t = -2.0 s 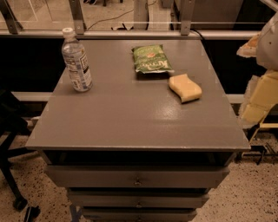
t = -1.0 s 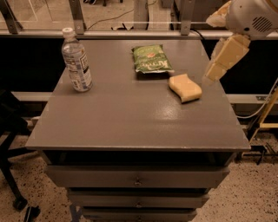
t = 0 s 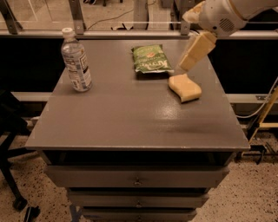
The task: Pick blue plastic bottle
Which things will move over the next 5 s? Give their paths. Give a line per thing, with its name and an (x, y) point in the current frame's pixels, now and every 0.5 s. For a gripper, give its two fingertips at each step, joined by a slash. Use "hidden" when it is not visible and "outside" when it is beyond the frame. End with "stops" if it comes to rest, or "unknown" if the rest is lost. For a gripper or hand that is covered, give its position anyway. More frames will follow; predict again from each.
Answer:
robot gripper: (179, 71)/(184, 17) (155, 63)/(159, 12) (148, 66)/(154, 18) (132, 69)/(135, 25) (119, 72)/(122, 33) (108, 74)/(112, 38) (98, 72)/(104, 36) (89, 69)/(94, 32) (80, 69)/(84, 31) (73, 69)/(78, 34) (72, 67)/(76, 40)

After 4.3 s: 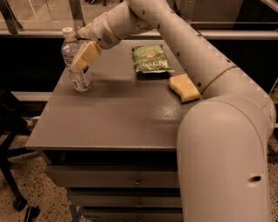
clear plastic water bottle: (77, 62) (78, 62) (79, 61) (81, 60) (83, 62) (85, 68) (89, 76) (92, 81) (95, 84) (95, 88) (96, 89)
robot gripper: (74, 69)/(78, 33) (73, 67)/(77, 38) (72, 65)/(75, 43) (72, 65)/(74, 47) (78, 69)/(77, 50) (83, 77)/(78, 57) (86, 86)/(79, 66) (88, 93)/(80, 74) (88, 100)/(81, 82) (87, 105)/(78, 87) (86, 107)/(77, 89)

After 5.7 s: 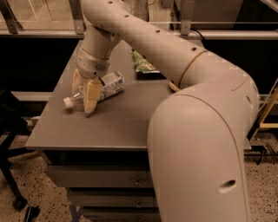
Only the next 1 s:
robot gripper: (89, 112)/(74, 90) (97, 114)/(72, 80) (102, 114)/(78, 81)

